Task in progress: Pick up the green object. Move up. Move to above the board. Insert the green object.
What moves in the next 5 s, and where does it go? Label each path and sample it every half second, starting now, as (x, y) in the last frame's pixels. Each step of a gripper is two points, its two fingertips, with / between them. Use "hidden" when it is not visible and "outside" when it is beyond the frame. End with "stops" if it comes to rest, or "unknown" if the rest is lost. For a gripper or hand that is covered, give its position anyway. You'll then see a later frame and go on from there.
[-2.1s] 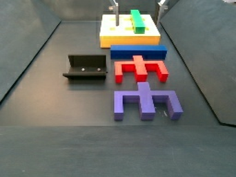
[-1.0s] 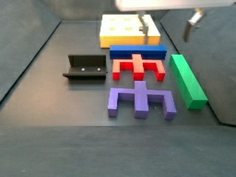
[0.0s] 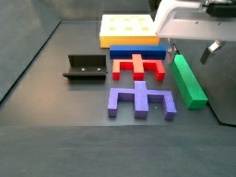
green bar: (187, 80) (187, 80) (187, 80) (187, 80) (187, 80) (187, 80) (187, 80) (187, 79) (187, 78) (186, 77) (187, 75)
gripper: (170, 61)/(201, 62) (168, 69)/(198, 71) (165, 72)/(193, 73) (165, 73)/(193, 74) (168, 72)/(196, 73) (167, 75)/(195, 75) (168, 77)/(195, 77) (168, 78)/(196, 78) (175, 75)/(187, 75) (177, 75)/(189, 75) (177, 74)/(189, 74)

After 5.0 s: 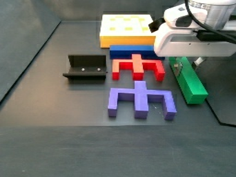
green bar: (187, 75) (191, 65) (212, 17) hidden hidden hidden hidden (146, 0) (142, 4) (139, 8) (138, 14)
gripper: (177, 74)/(189, 74) (179, 63)/(192, 63) (196, 19)/(212, 20) outside outside outside outside outside outside (131, 8)/(140, 8) (133, 19)/(141, 19)

